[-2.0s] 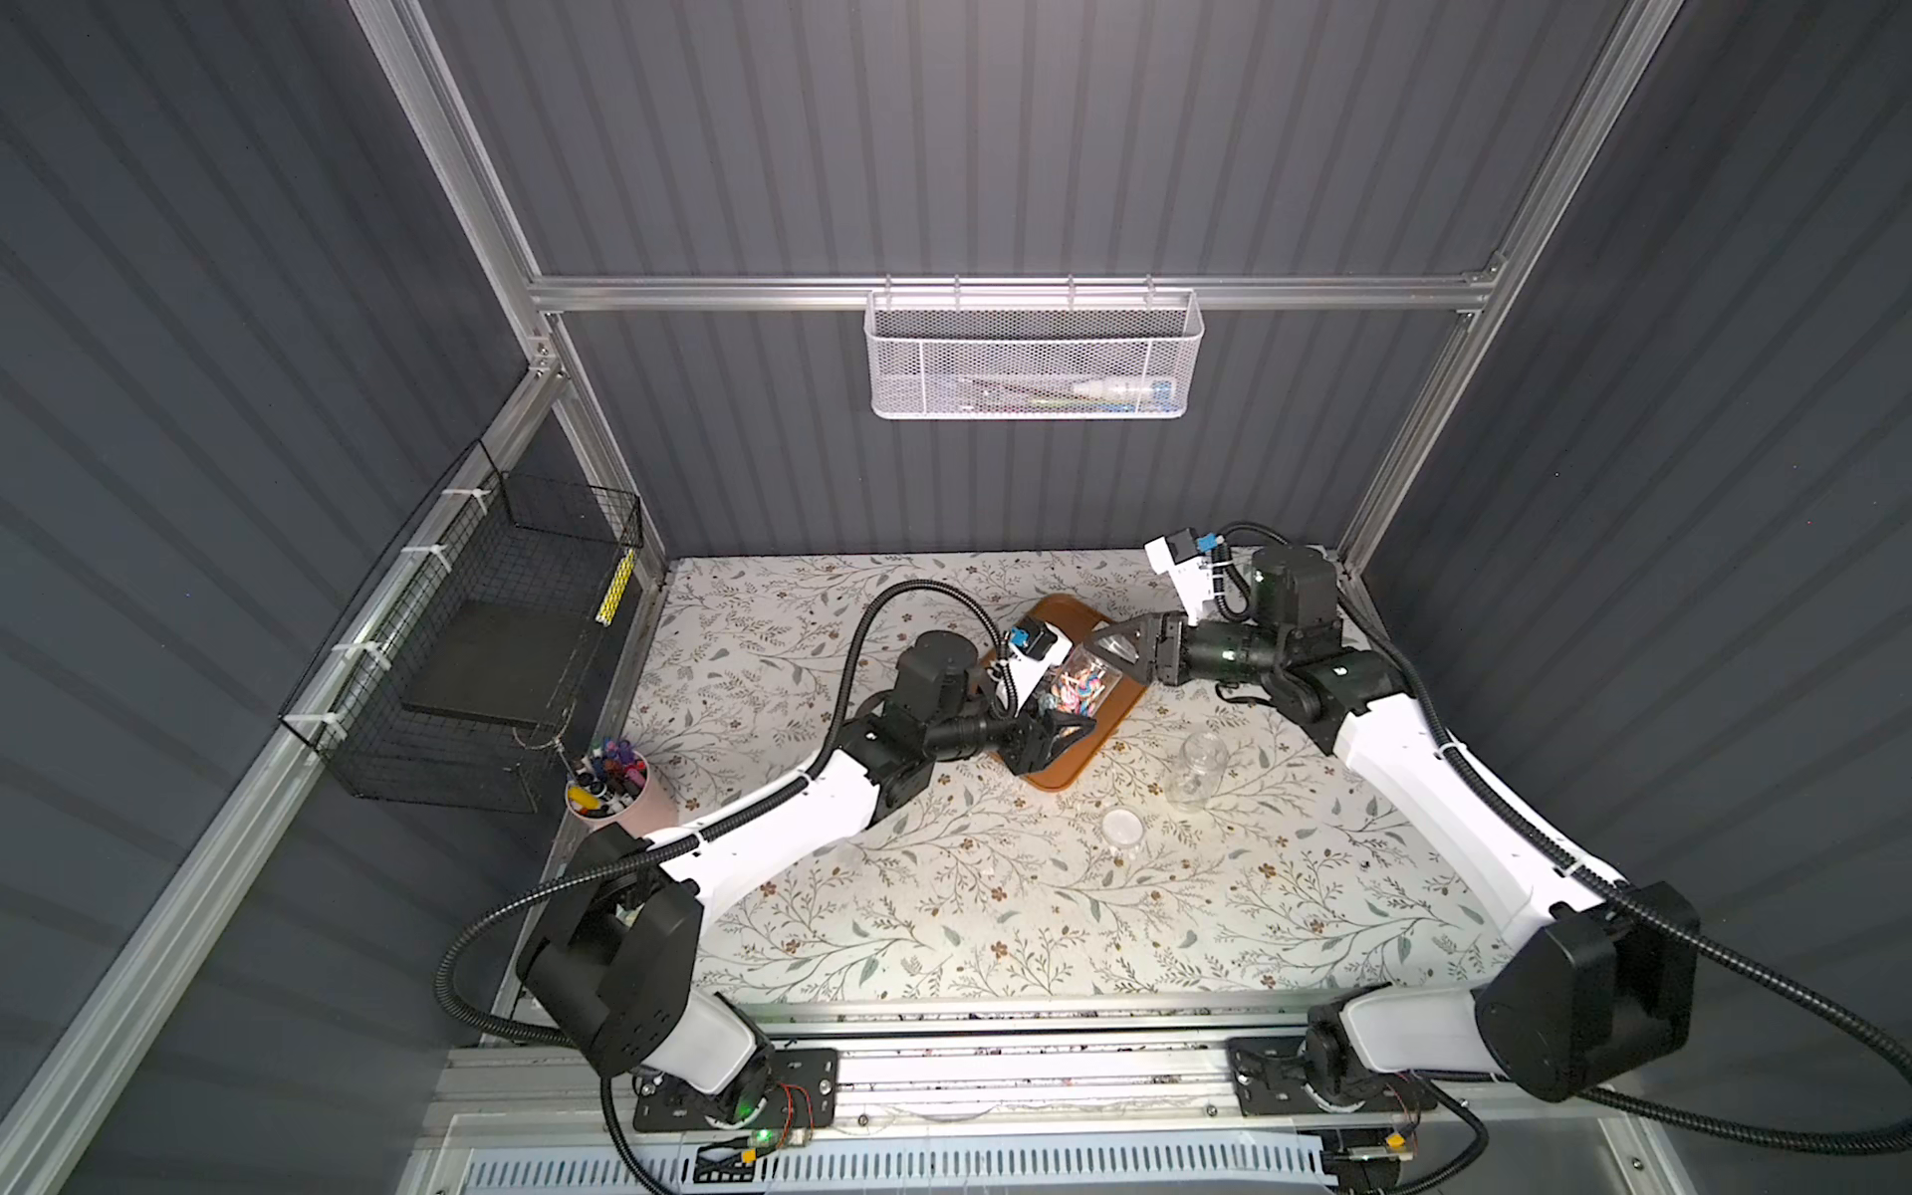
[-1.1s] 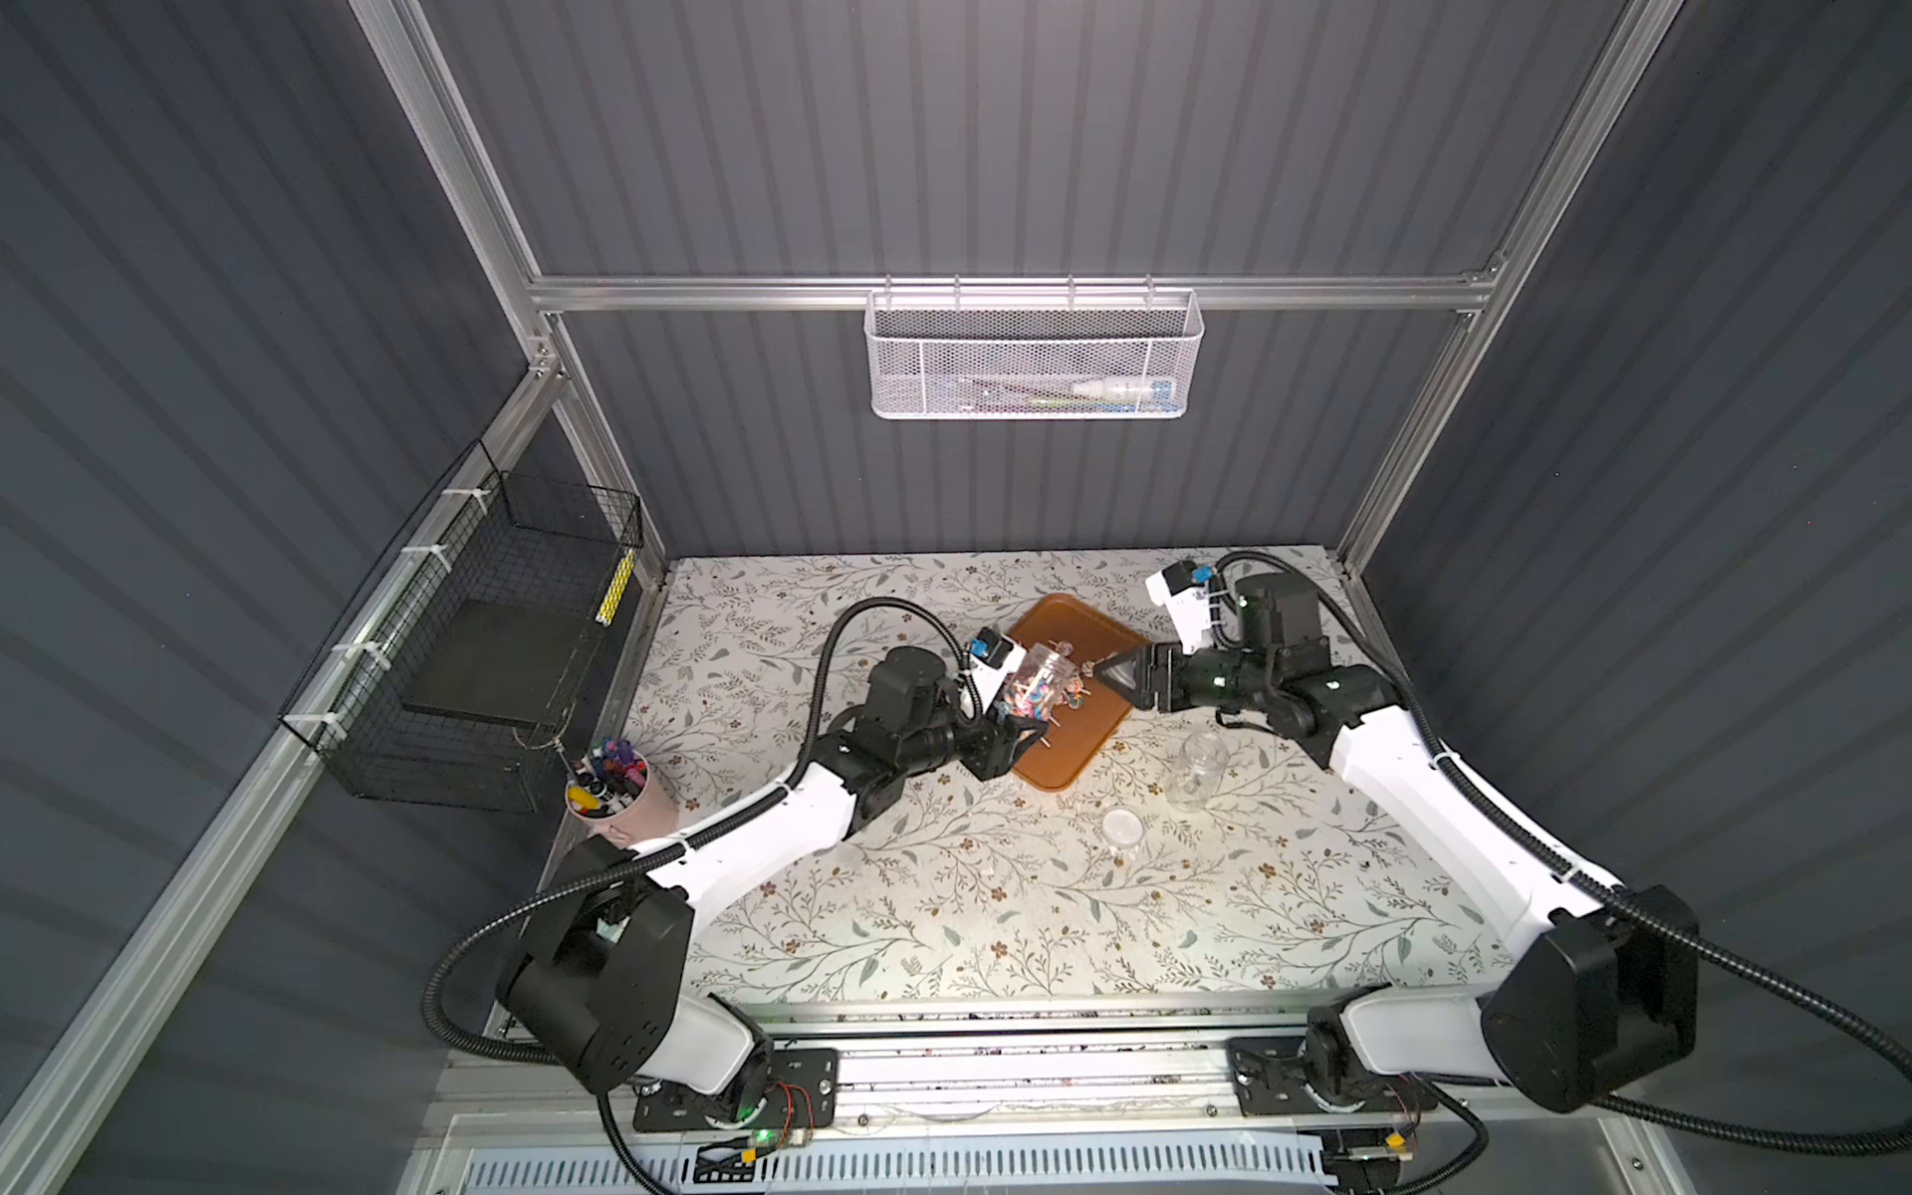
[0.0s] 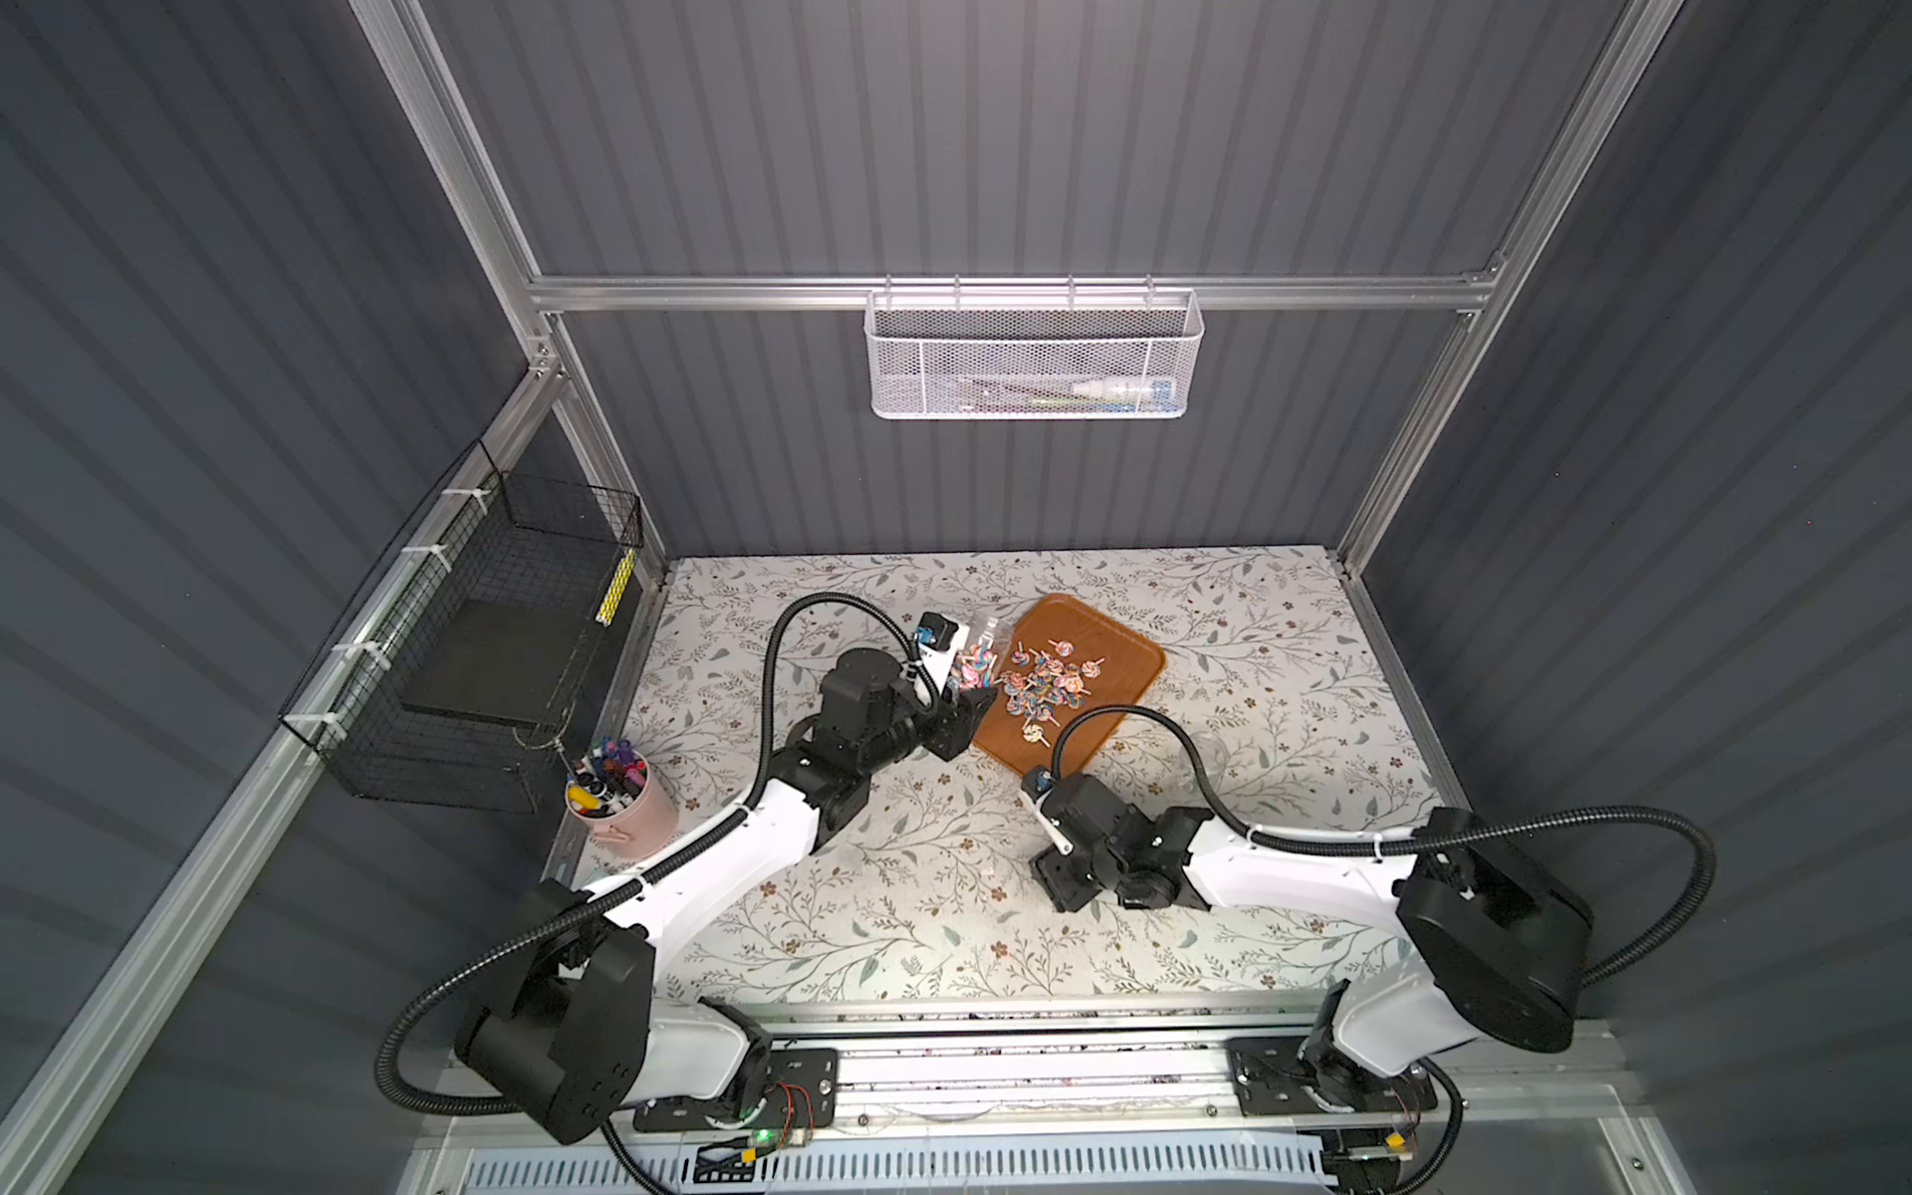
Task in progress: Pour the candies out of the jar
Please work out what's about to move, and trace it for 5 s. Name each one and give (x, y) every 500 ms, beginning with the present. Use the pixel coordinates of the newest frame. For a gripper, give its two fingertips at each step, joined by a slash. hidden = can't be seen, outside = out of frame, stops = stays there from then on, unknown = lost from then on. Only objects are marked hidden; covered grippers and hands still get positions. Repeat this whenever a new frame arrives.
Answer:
clear plastic jar: (977, 660) (992, 657) (1011, 655) (1010, 679) (983, 699) (972, 704) (977, 693) (977, 708) (1004, 696) (1038, 662) (1053, 661)
colorful candies: (974, 666) (989, 663) (1008, 661) (1007, 683) (982, 700) (972, 704) (977, 693) (977, 708) hidden hidden hidden
robot's left gripper: (961, 671)/(994, 691) (968, 674)/(999, 693) (975, 667)/(1000, 690) (969, 693)/(990, 716) (944, 719)/(965, 744) (967, 692)/(987, 719) (975, 686)/(995, 714) (975, 705)/(994, 733) (949, 687)/(959, 723) (980, 641)/(985, 677) (992, 641)/(993, 676)
robot's right gripper: (1035, 872)/(1070, 844) (1058, 714)/(1123, 696) (1111, 641)/(1180, 640) (1119, 642)/(1186, 643) (1112, 647)/(1178, 647) stops

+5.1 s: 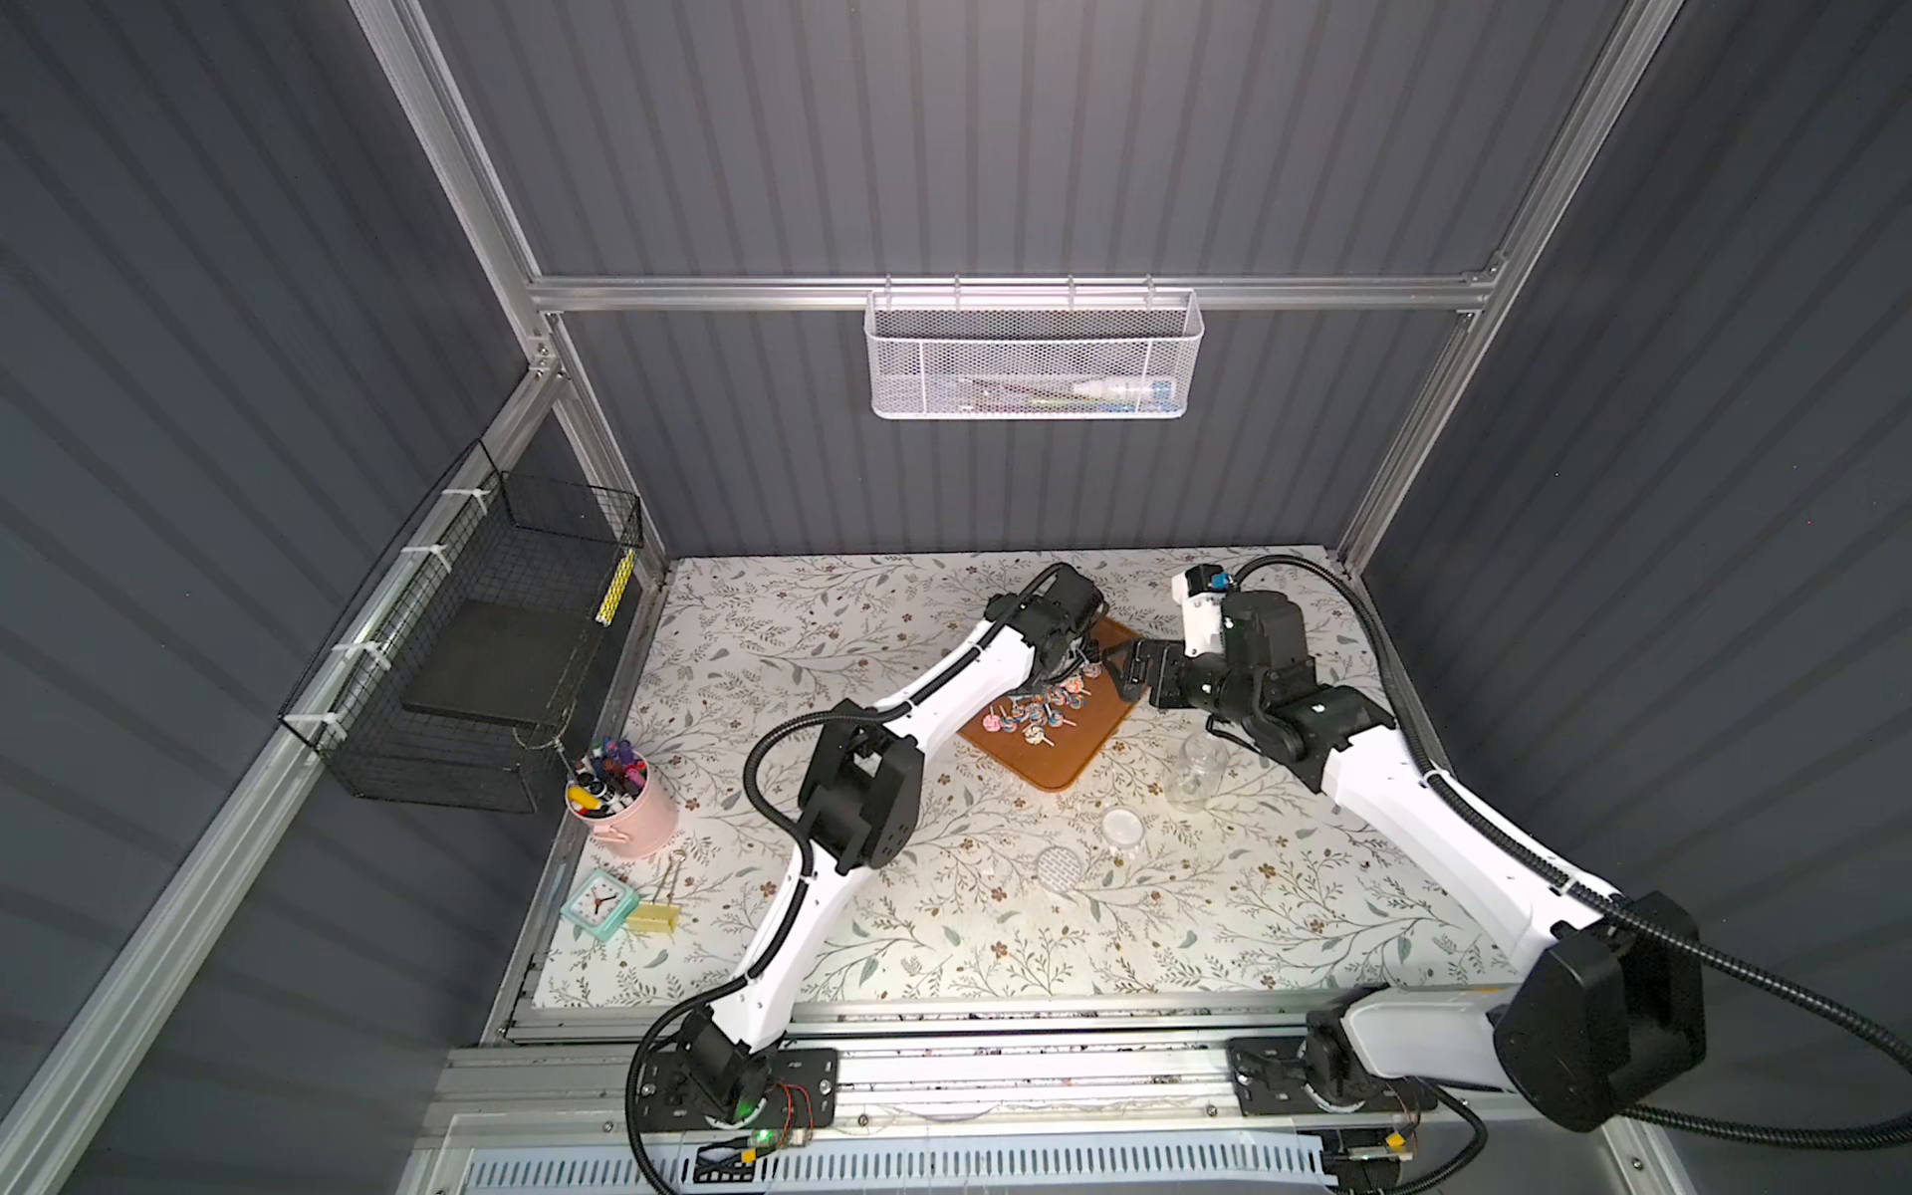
clear plastic jar: (1055, 663) (1058, 662) (1057, 661) (1056, 666) (1055, 671) (1047, 665) (1053, 654) (1031, 618) (1037, 621) (1049, 620) (1052, 616)
colorful candies: hidden hidden (1057, 667) (1056, 671) (1055, 674) (1047, 668) (1053, 659) (1028, 624) (1034, 627) (1046, 626) (1049, 623)
robot's left gripper: (995, 636)/(996, 672) (996, 626)/(987, 661) (1006, 617)/(989, 649) (1007, 617)/(987, 647) (1009, 613)/(988, 641) (998, 583)/(978, 613) (1011, 611)/(993, 641) (983, 603)/(1000, 637) (1010, 625)/(1035, 652) (1037, 629)/(1062, 653) (1043, 624)/(1068, 645)
robot's right gripper: (1105, 654)/(1167, 655) (1108, 654)/(1170, 655) (1108, 655)/(1170, 656) (1113, 653)/(1176, 654) (1114, 656)/(1177, 657) (1113, 654)/(1176, 655) (1113, 655)/(1176, 657) (1121, 643)/(1178, 645) (1089, 638)/(1129, 639) (1054, 635)/(1085, 641) (1037, 624)/(1054, 626)

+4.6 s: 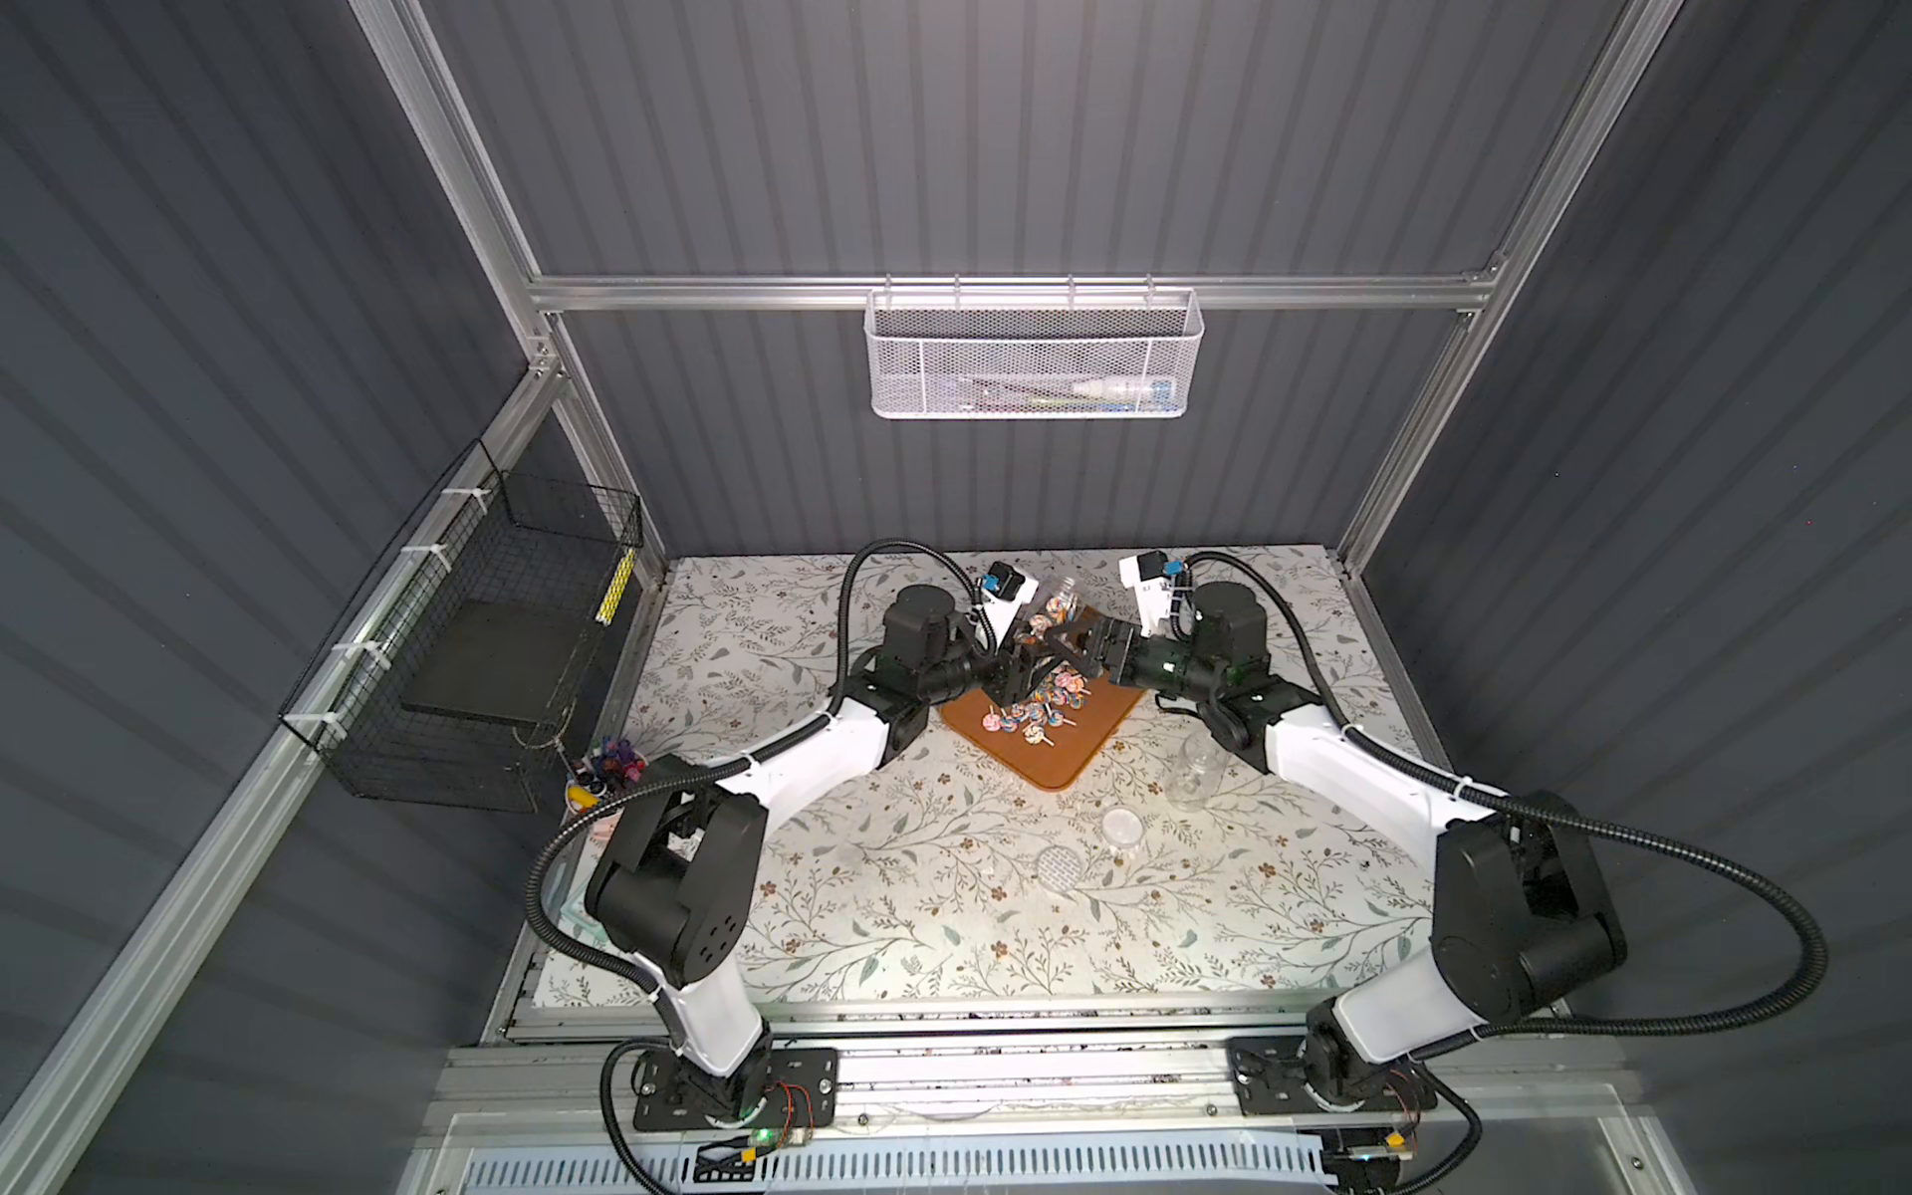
clear plastic jar: (1052, 618) (1052, 615) (1052, 612) (1057, 618) (1063, 620) (1069, 616) (1075, 612) (1102, 654) (1126, 675) (1103, 674) (1080, 672)
colorful candies: (1049, 624) (1049, 623) (1049, 621) (1054, 625) (1060, 626) (1066, 624) (1072, 621) (1105, 660) (1129, 684) hidden hidden
robot's left gripper: (1038, 628)/(1063, 651) (1043, 623)/(1068, 644) (1041, 628)/(1066, 648) (1058, 641)/(1080, 664) (1053, 638)/(1077, 658) (1049, 634)/(1073, 650) (1036, 636)/(1080, 668) (944, 658)/(1005, 674) (928, 662)/(989, 678) stops
robot's right gripper: (1046, 635)/(1075, 640) (1037, 623)/(1054, 624) (1036, 626)/(1053, 627) (1025, 622)/(1047, 625) (1036, 617)/(1061, 620) (1037, 621)/(1054, 621) (1048, 618)/(1069, 615) (1074, 652)/(1104, 641) (1102, 683)/(1130, 659) (1117, 682)/(1131, 648) (1117, 679)/(1119, 643)

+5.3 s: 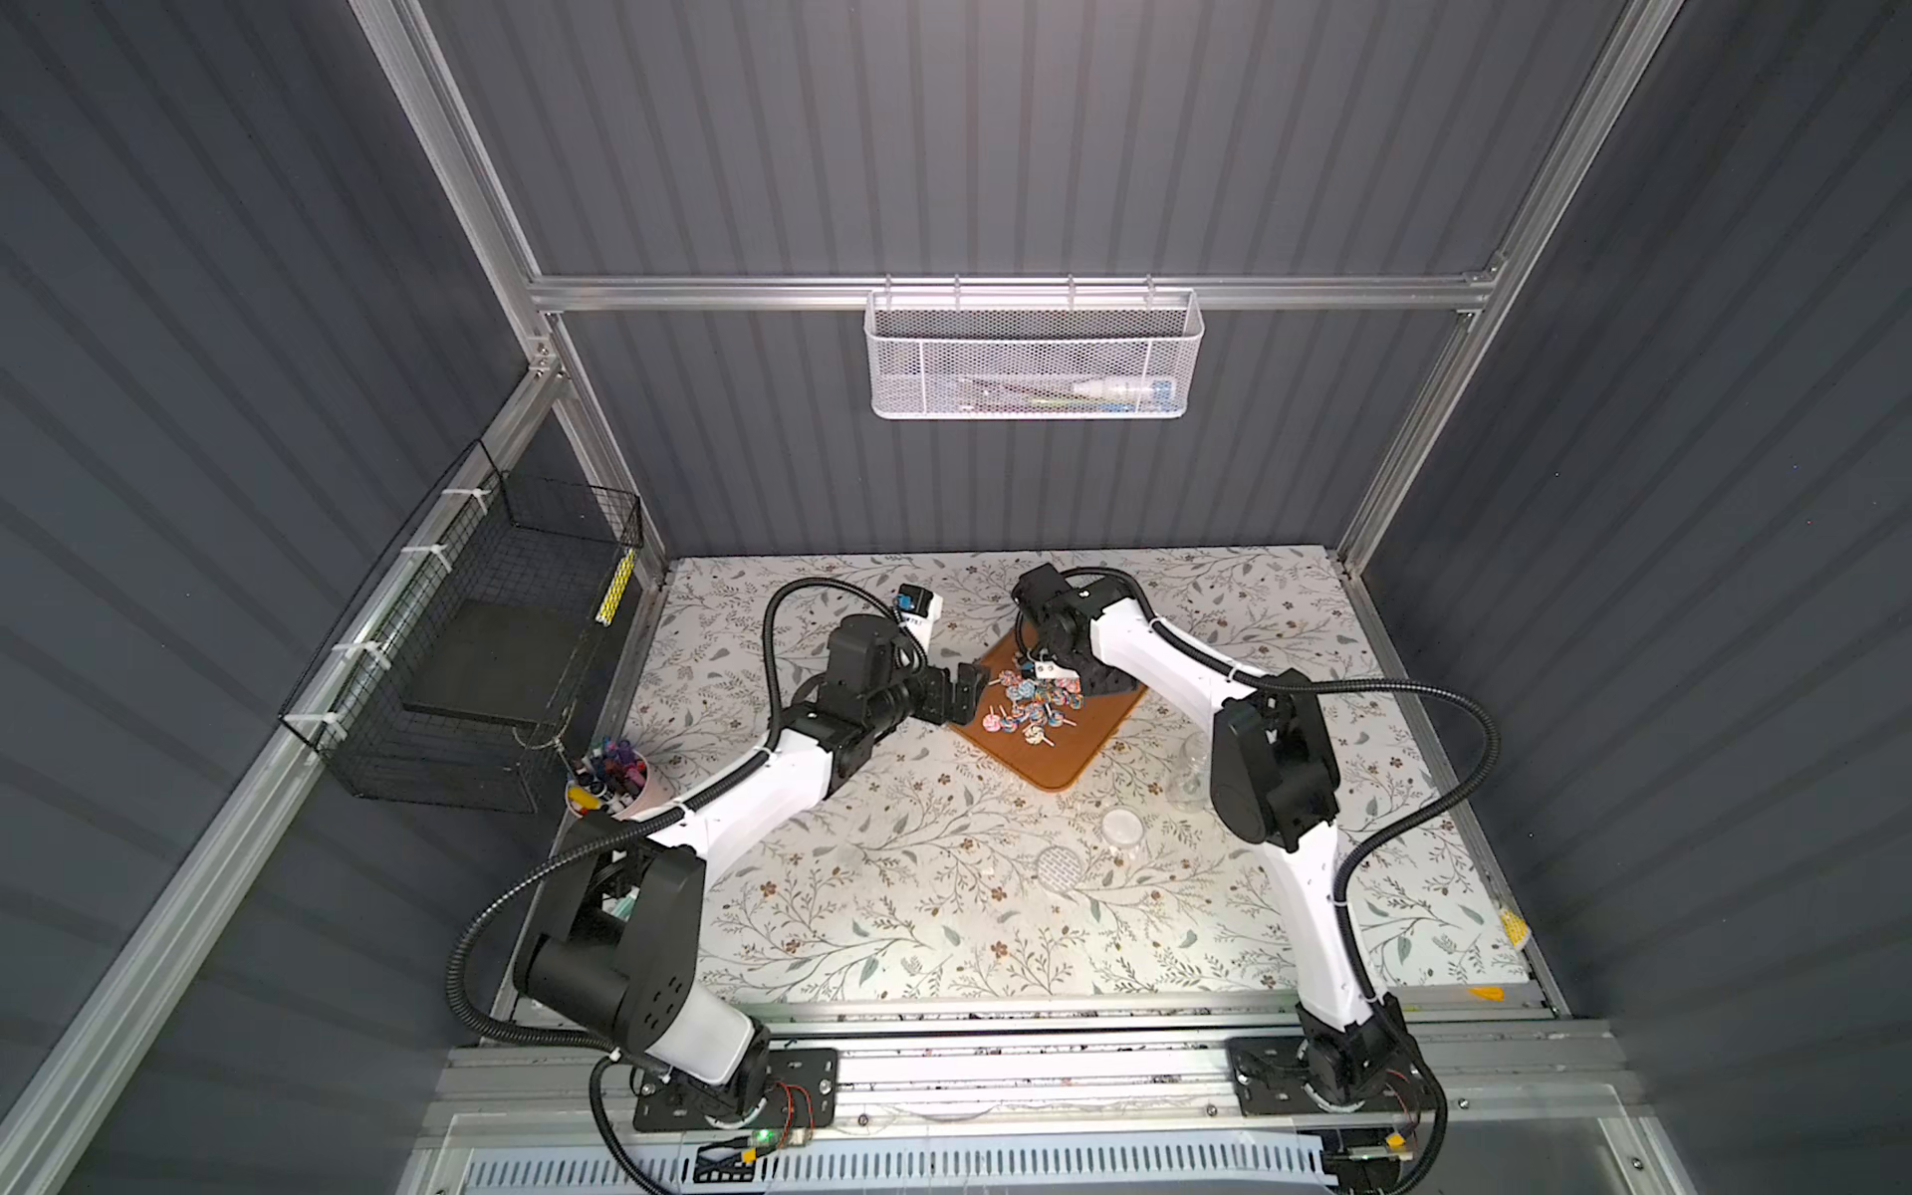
clear plastic jar: (1075, 675) (1079, 669) (1070, 678) (1074, 670) (1072, 673) (1072, 674) (1065, 670) (1054, 672) (1061, 672) (1061, 667) (1135, 592)
robot's right gripper: (1125, 678)/(1120, 643) (1140, 665)/(1129, 630) (1135, 674)/(1122, 640) (1121, 670)/(1107, 637) (1126, 666)/(1112, 633) (1138, 666)/(1125, 632) (1135, 644)/(1112, 615) (1115, 644)/(1090, 616) (1133, 652)/(1109, 624) (1127, 659)/(1105, 629) (1119, 595)/(1125, 555)

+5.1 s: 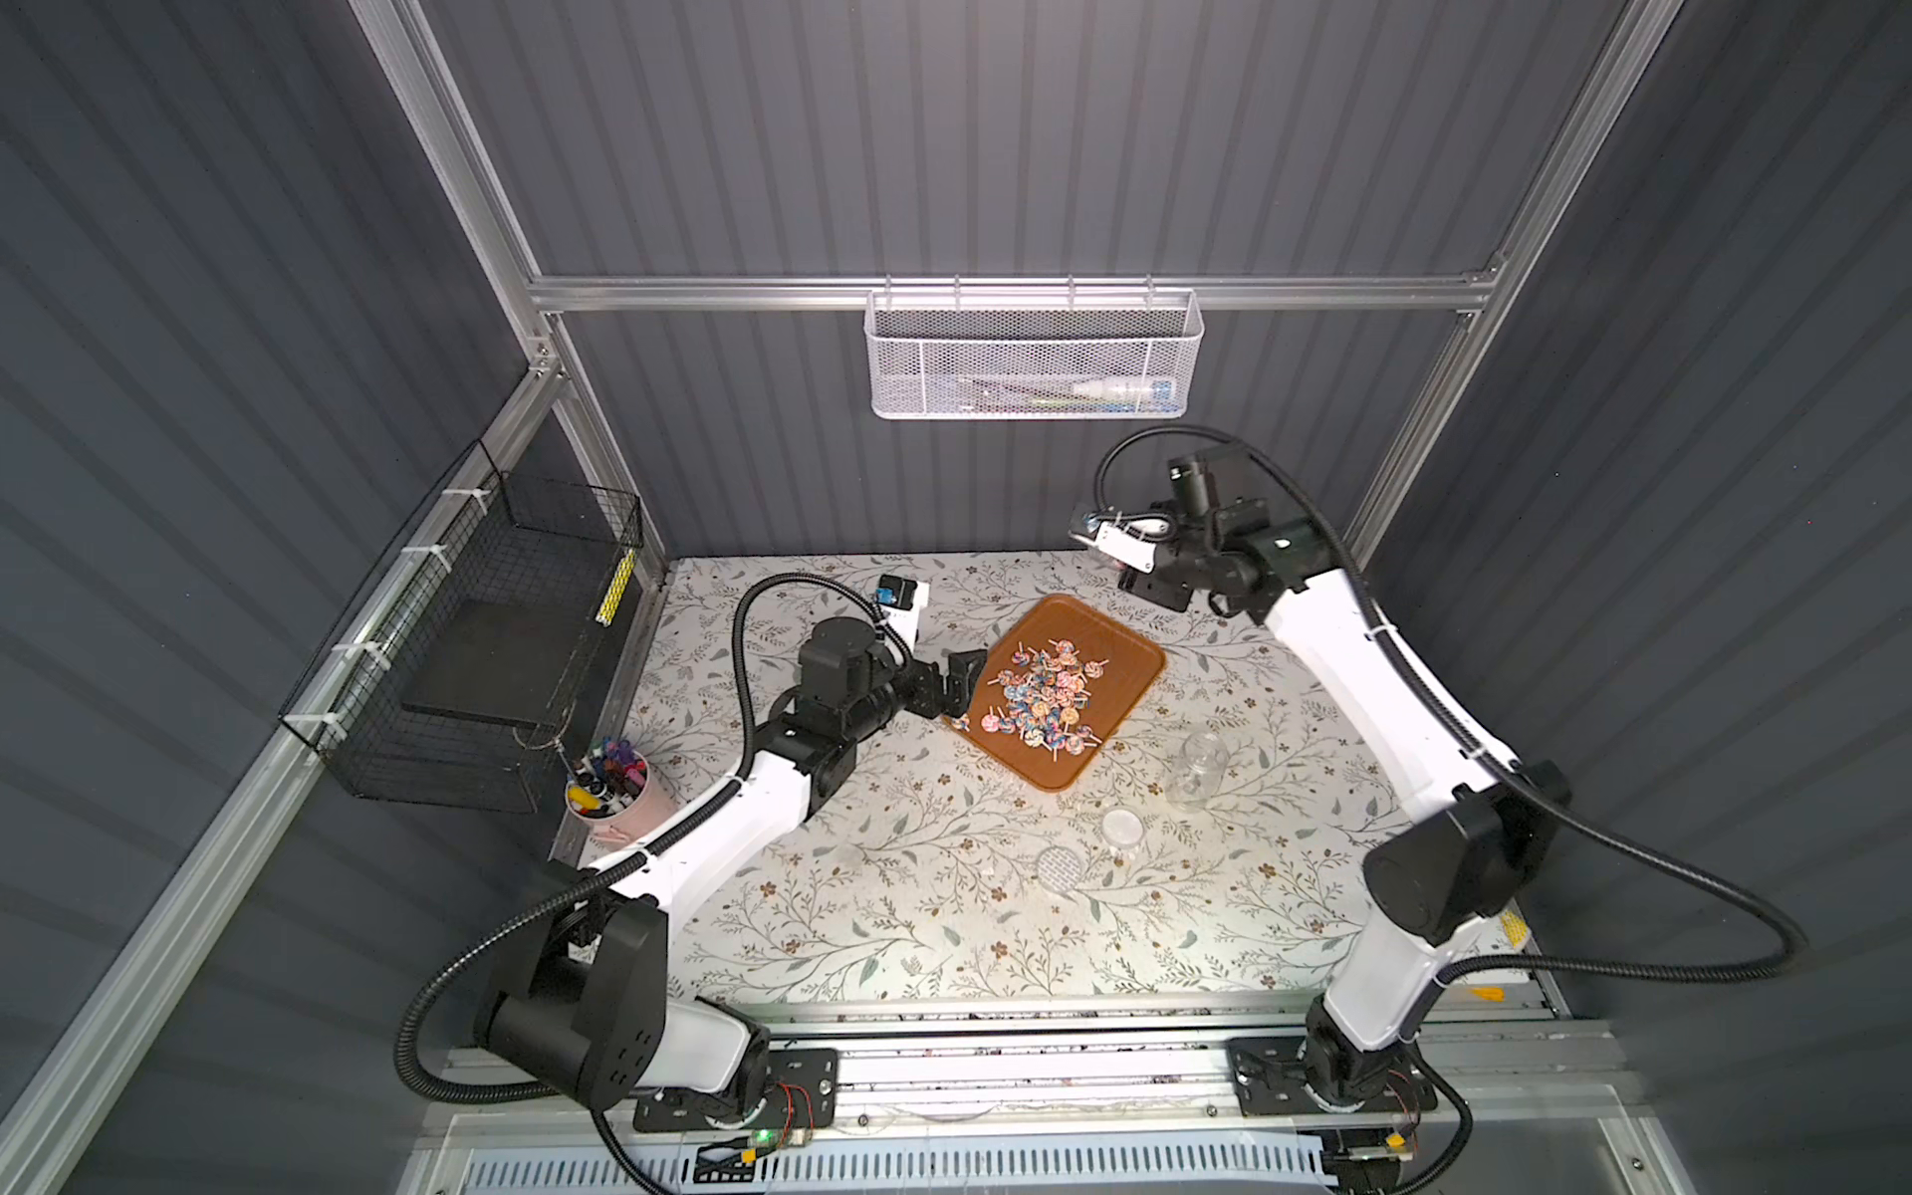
clear plastic jar: (1153, 574) (1141, 616) (1129, 658) (1114, 657) (1113, 650) (1114, 645) (1178, 653) (1177, 657) (1082, 708) (1054, 726) (1052, 726)
robot's left gripper: (918, 632)/(982, 653) (920, 637)/(983, 658) (920, 637)/(983, 658) (920, 637)/(983, 658) (918, 636)/(981, 656) (917, 637)/(980, 657) (919, 641)/(981, 661) (943, 653)/(999, 674) (997, 627)/(1040, 658) (1049, 668)/(1082, 701) (1060, 676)/(1080, 698)
robot's right gripper: (1123, 575)/(1138, 534) (1111, 604)/(1132, 575) (1130, 679)/(1140, 644) (1171, 651)/(1162, 615) (1169, 654)/(1155, 619) (1160, 653)/(1152, 617) (1182, 622)/(1216, 597) (1150, 661)/(1187, 642) (1047, 733)/(1066, 708) stops

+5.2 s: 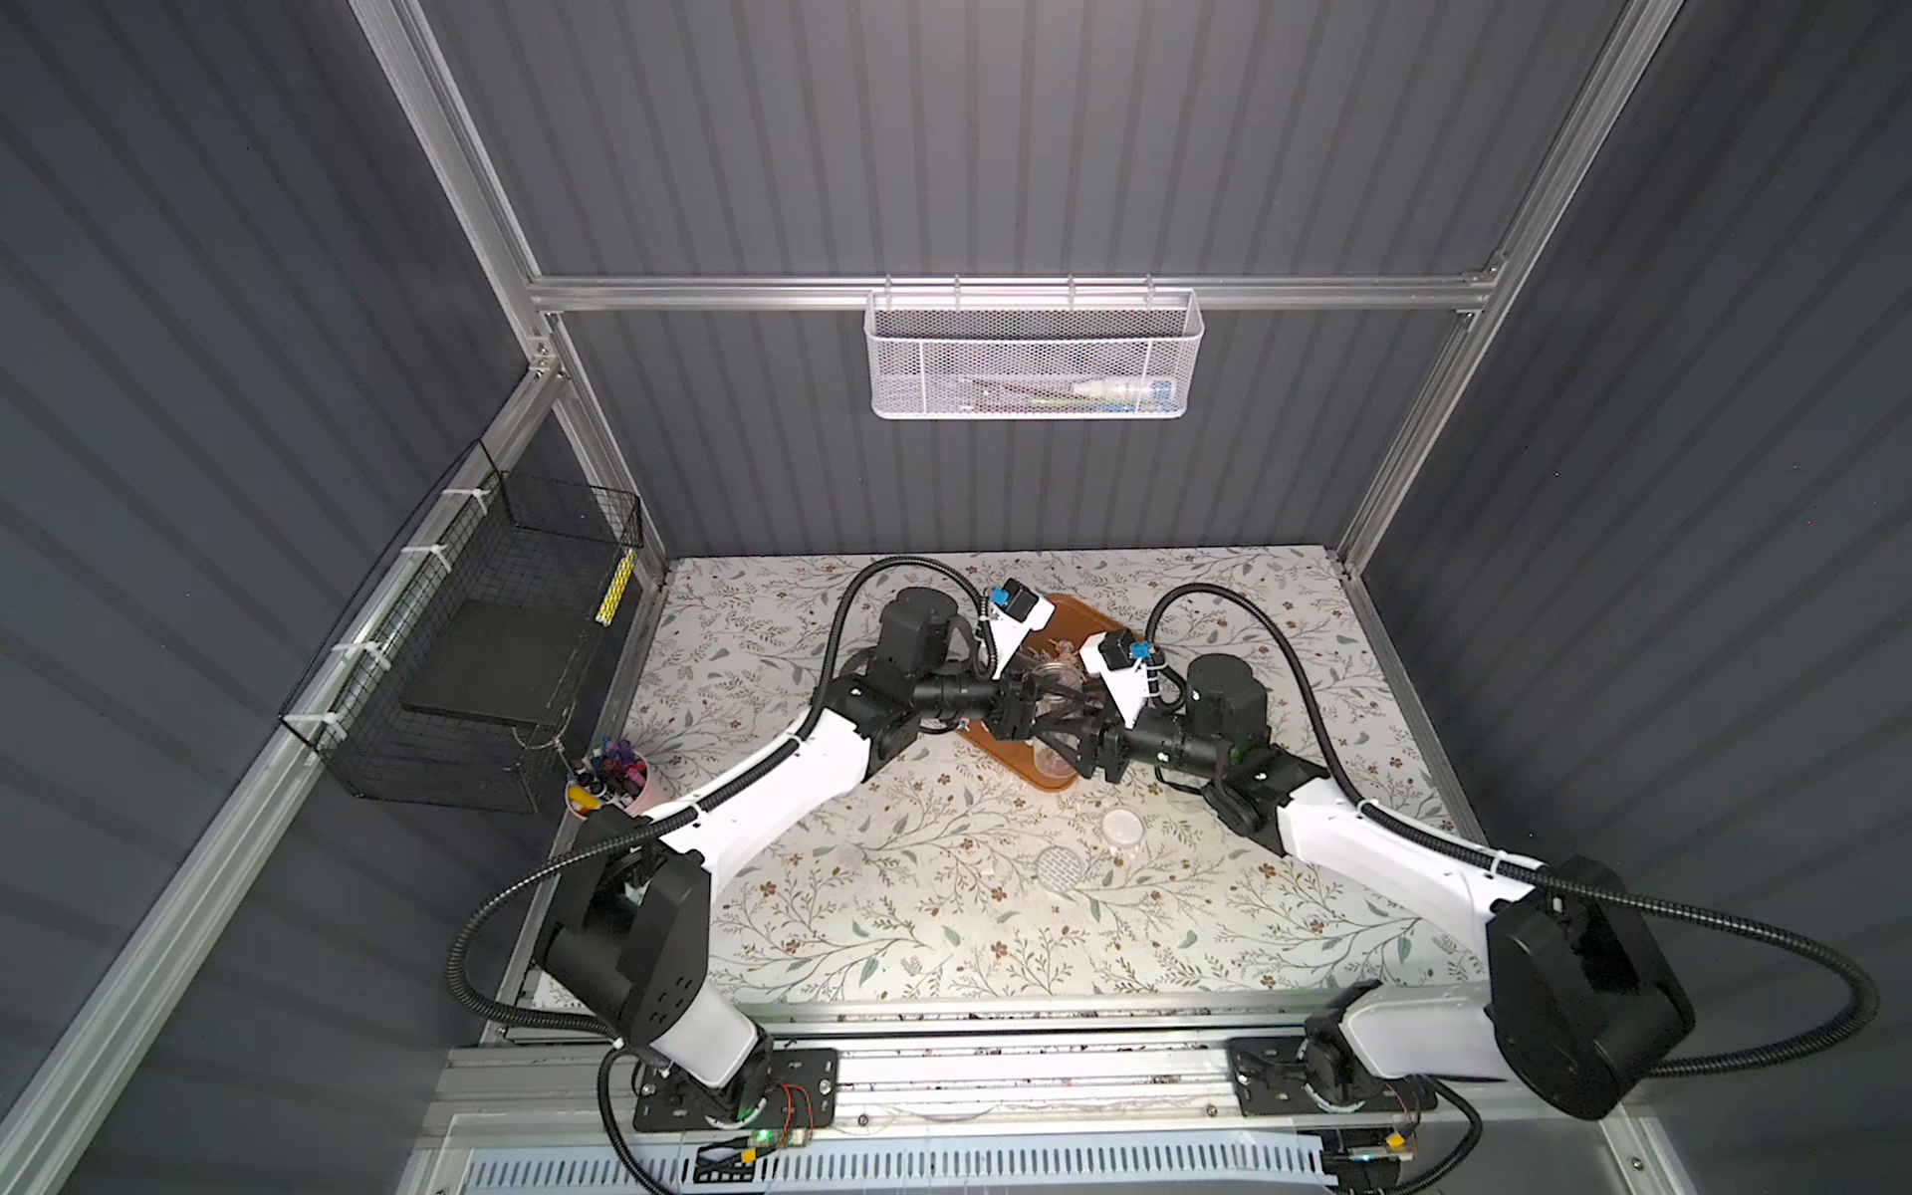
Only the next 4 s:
clear plastic jar: (1052, 726) (1013, 681) (943, 750) (923, 770) stops
robot's left gripper: (1057, 673)/(1078, 696) (1004, 645)/(1034, 663) (930, 735)/(965, 749) (909, 748)/(945, 759) (908, 747)/(944, 757) (906, 749)/(952, 763) (897, 708)/(967, 728) (788, 650)/(862, 649) (759, 718)/(828, 718)
robot's right gripper: (1033, 728)/(1053, 696) (1039, 735)/(1077, 686) (1053, 720)/(1098, 676) (1055, 718)/(1101, 676) (1056, 713)/(1103, 671) (1064, 706)/(1114, 665) (1123, 678)/(1182, 657) (1265, 680)/(1333, 697) (1242, 699)/(1308, 706)

